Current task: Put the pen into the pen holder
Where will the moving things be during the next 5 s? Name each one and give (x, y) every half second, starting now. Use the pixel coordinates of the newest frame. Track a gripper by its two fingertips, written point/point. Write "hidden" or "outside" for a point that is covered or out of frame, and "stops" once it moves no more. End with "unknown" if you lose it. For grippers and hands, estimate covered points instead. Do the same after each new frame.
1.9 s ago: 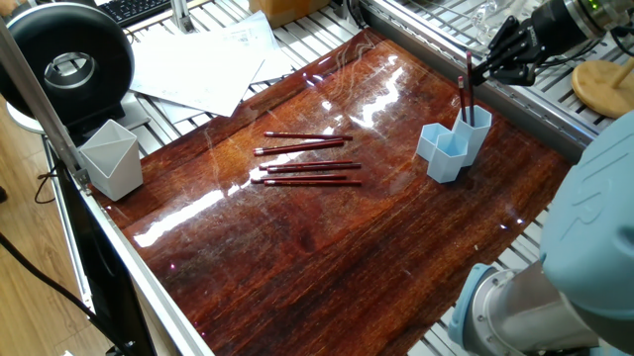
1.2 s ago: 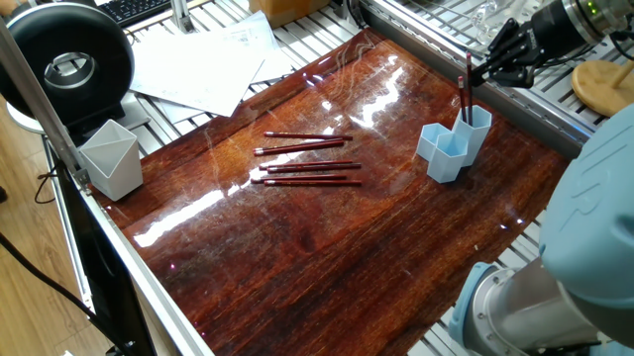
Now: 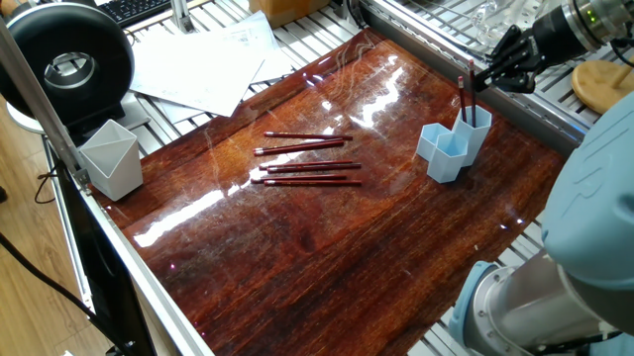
dark red pencil: (474, 106) (465, 123) (463, 127) stops
gripper: (472, 88)/(471, 85) (479, 96)/(478, 84) (493, 96)/(492, 84) (500, 91)/(500, 80) (495, 94)/(497, 83) (526, 95)/(526, 94) (556, 95)/(556, 95) (565, 108)/(568, 90) (535, 116)/(536, 106) (501, 108)/(501, 108) (511, 109)/(511, 108)

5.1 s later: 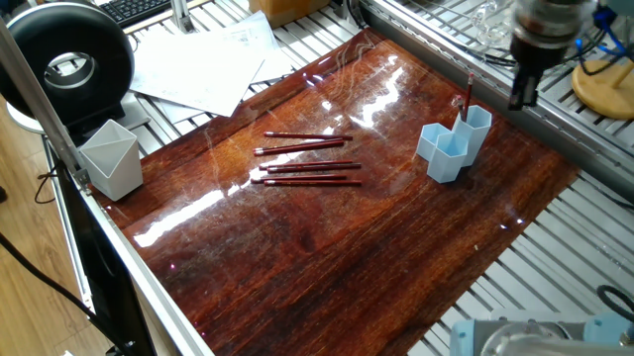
dark red pencil: (463, 130) (463, 130) (463, 130) (463, 130) (463, 130) (463, 130) (453, 127) (443, 125) stops
dark red pencil: (466, 116) (466, 116) (466, 116) (466, 116) (466, 116) (466, 116) (455, 113) (444, 111) stops
light blue hexagonal pen holder: (454, 145) (454, 145) (454, 145) (454, 145) (454, 145) (454, 145) (444, 143) (435, 141) stops
gripper: (511, 109)/(511, 108) (523, 111)/(523, 111) (534, 122)/(534, 122) (515, 134)/(515, 134) (497, 141)/(497, 140) (485, 142)/(485, 142) (478, 138)/(478, 137) (470, 134)/(470, 133) (467, 132)/(467, 132) (494, 130)/(494, 130) (506, 126)/(506, 125)

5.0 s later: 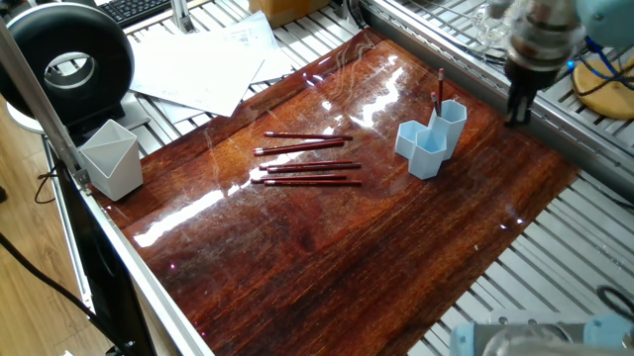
gripper: (505, 126)/(505, 126) (499, 130)/(499, 129) (482, 130)/(482, 130) (468, 134)/(469, 127) (432, 144)/(433, 138) (424, 144)/(426, 134) (409, 145)/(411, 135) (397, 143)/(398, 136) (472, 132)/(473, 124) (502, 125)/(502, 125) (497, 130)/(497, 129)

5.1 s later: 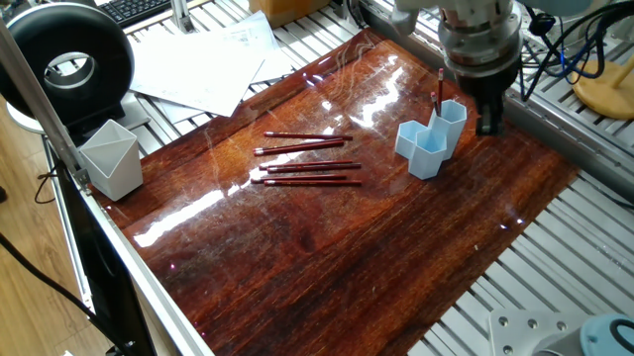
gripper: (494, 131)/(494, 130) (488, 131)/(488, 131) (496, 133)/(496, 132) (478, 138)/(479, 130) (399, 147)/(401, 139) (376, 154)/(378, 146) (374, 155)/(376, 146) (336, 160)/(338, 151) (304, 174)/(306, 166) (329, 171)/(330, 163) (333, 171)/(335, 162)

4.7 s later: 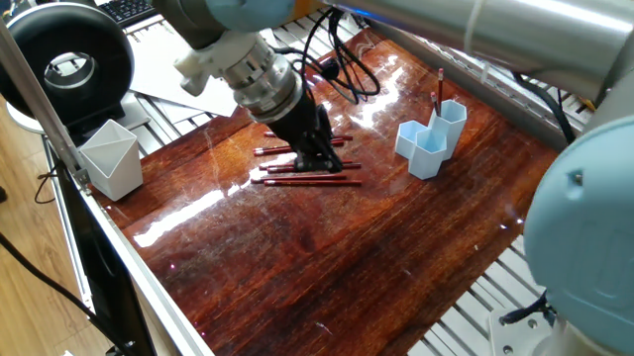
gripper: (337, 171)/(338, 163) (321, 170)/(323, 161) (316, 169)/(318, 157) (303, 166)/(303, 153) (286, 163)/(286, 150) (284, 174)/(284, 161) (288, 182)/(288, 169) (288, 188)/(288, 175) (286, 194)/(287, 182) stops

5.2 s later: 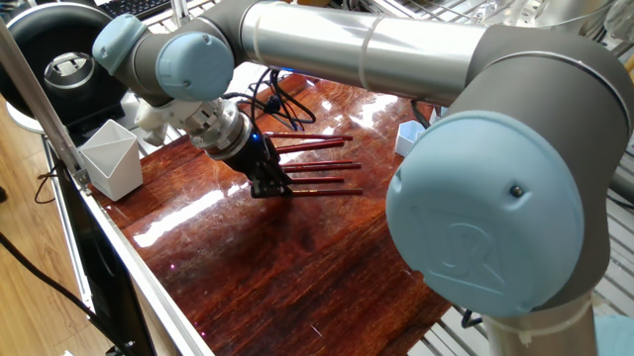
dark red pencil: (313, 193) (313, 190) (313, 196) (314, 200) (314, 200) (314, 201) (312, 197) (310, 192) (309, 184) (315, 167) (321, 150)
gripper: (289, 194)/(288, 182) (291, 189)/(291, 184) (288, 190)/(287, 184) (288, 192)/(287, 182) (294, 201)/(293, 188) (298, 208)/(297, 194) (297, 206)/(296, 198) (288, 203)/(288, 202) (290, 185)/(290, 185) (306, 136)/(306, 136) (307, 130)/(307, 130)

